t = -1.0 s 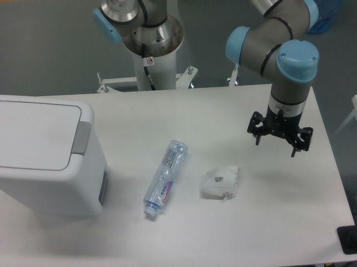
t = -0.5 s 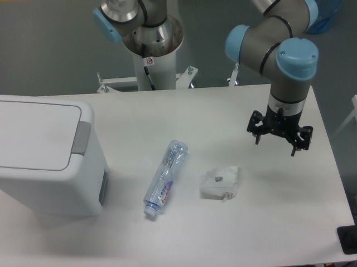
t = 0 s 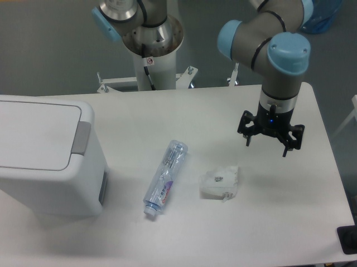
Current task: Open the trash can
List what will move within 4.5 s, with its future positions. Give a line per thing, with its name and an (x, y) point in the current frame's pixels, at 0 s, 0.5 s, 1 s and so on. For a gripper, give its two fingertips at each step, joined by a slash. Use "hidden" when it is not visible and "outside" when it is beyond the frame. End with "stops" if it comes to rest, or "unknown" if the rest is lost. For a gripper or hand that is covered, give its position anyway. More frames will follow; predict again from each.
gripper: (285, 156)/(252, 145) (268, 155)/(232, 150) (236, 160)/(197, 160) (151, 145)/(107, 140) (123, 144)/(80, 137) (130, 147)/(88, 141) (130, 149)/(89, 143) (130, 148)/(88, 142) (180, 149)/(139, 145) (261, 157)/(223, 155)

